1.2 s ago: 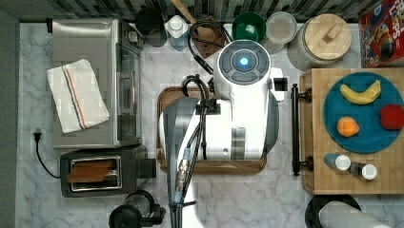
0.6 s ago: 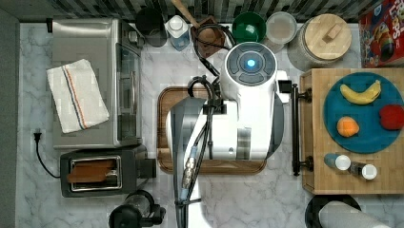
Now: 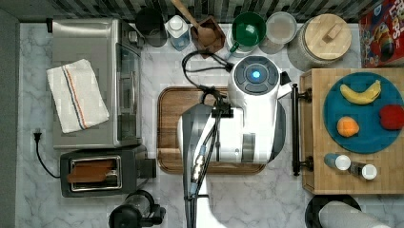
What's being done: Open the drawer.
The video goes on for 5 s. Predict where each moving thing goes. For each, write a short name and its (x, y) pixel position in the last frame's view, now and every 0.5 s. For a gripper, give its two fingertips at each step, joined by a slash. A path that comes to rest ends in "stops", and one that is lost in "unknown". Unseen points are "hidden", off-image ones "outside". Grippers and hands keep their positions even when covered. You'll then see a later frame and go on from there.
wooden drawer with black handle: (347, 131) (347, 131) (347, 131) (347, 131) (347, 131) (347, 131) (347, 131) (345, 131) (343, 131) (337, 131) (318, 131)
gripper: (260, 115)/(230, 106) (270, 124)/(240, 120) (290, 119)/(260, 120) (317, 121)/(286, 122) (323, 118)/(292, 118) (320, 108)/(289, 109) (313, 114)/(285, 116) (301, 132)/(275, 134) (298, 133)/(272, 133) (292, 131)/(267, 129) (274, 129)/(249, 124)

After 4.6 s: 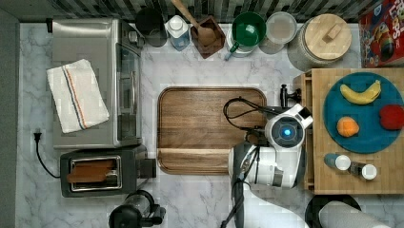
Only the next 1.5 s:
wooden drawer with black handle: (336, 131) (313, 131) (290, 131) (281, 131)
gripper: (291, 131)/(265, 128) (268, 129)/(243, 124) (239, 129)/(214, 129) (233, 130)/(208, 130)

